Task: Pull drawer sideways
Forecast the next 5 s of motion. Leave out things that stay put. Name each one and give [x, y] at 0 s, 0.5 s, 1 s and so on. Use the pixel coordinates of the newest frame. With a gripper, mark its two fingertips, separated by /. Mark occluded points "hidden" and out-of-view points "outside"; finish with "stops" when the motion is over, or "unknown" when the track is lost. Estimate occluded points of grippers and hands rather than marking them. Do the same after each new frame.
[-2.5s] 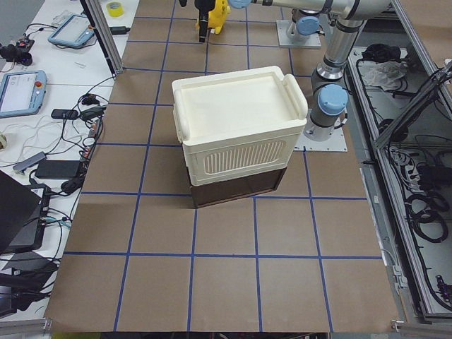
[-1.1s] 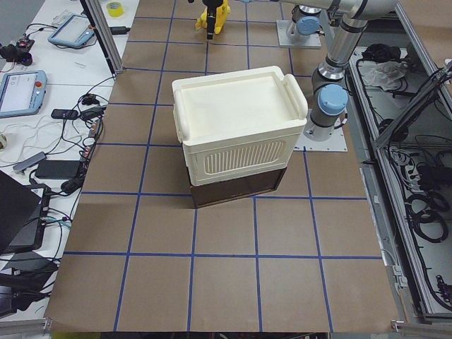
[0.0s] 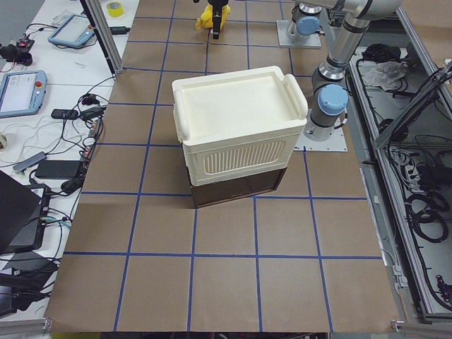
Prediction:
black robot gripper: [215, 39]/[215, 35] [216, 46]/[215, 42] [218, 57]/[216, 52] [221, 74]/[219, 69] [223, 91]/[221, 85] [224, 102]/[222, 97] [224, 110]/[222, 104] [224, 117]/[222, 111] [223, 121]/[220, 115] [221, 123]/[219, 118] [219, 125]/[218, 120]

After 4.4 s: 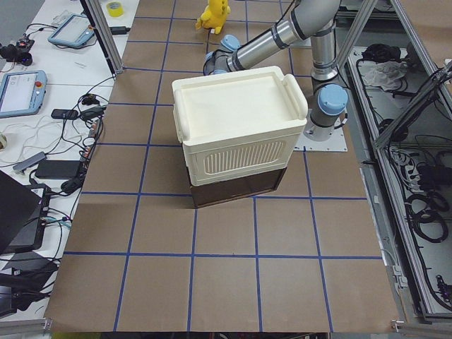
black robot gripper: [221, 123]/[219, 117] [219, 125]/[218, 120] [218, 126]/[217, 122] [217, 124]/[217, 122] [217, 122]/[216, 120] [217, 119]/[216, 117] [217, 115]/[216, 113] [217, 112]/[216, 110] [218, 110]/[217, 108] [218, 108]/[217, 106] [219, 107]/[218, 105]

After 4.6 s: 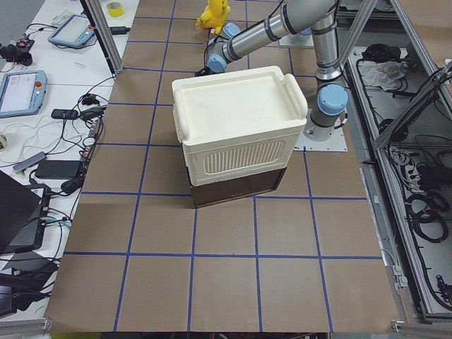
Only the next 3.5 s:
black robot gripper: [218, 108]/[218, 106] [219, 107]/[218, 104] [220, 105]/[219, 103] [220, 107]/[218, 101] [221, 90]/[219, 84] [222, 72]/[220, 67] [223, 54]/[222, 49] [224, 43]/[224, 38]

